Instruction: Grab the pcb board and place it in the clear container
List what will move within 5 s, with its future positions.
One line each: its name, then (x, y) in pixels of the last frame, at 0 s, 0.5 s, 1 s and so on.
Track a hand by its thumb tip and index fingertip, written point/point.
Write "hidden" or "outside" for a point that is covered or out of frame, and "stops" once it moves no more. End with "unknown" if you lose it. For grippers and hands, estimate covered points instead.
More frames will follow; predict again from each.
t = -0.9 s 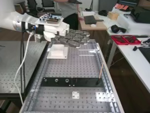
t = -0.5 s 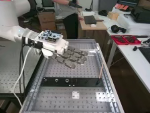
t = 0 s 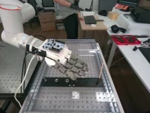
five-fingered robot hand: (71, 66)/(87, 66) (75, 70)/(82, 66) (77, 73)/(83, 70) (78, 76)/(83, 73) (78, 78)/(83, 76) (77, 78)/(82, 77) (77, 79)/(80, 78) (77, 79)/(79, 79) (76, 80)/(78, 80) (76, 79)/(78, 79) (79, 74)/(81, 74)
human hand in black glove on the left: (80, 10)/(84, 10) (81, 12)/(85, 12) (82, 13)/(85, 13) (83, 15)/(86, 15) (83, 16)/(86, 16) (83, 17)/(85, 17) (83, 17)/(85, 17) (83, 18)/(84, 18) (83, 18)/(84, 18) (83, 17)/(85, 17) (84, 9)/(85, 9)

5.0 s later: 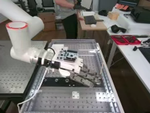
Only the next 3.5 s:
five-fingered robot hand: (79, 74)/(81, 74) (79, 44)/(82, 43) (84, 39)/(86, 39) (87, 46)/(89, 46) (86, 49)/(92, 48) (82, 41)/(91, 37) (69, 31)/(90, 23) (66, 26)/(89, 16)
human hand in black glove on the left: (84, 9)/(85, 9) (82, 4)/(84, 3) (85, 8)/(86, 7) (87, 10)/(89, 10) (84, 8)/(87, 7) outside outside outside
bare human hand on the right: (82, 18)/(84, 20) (82, 18)/(84, 20) (82, 18)/(84, 20) (82, 18)/(84, 20) (83, 18)/(84, 19) (84, 20)/(89, 20) (83, 20)/(88, 20) (82, 20)/(85, 21)

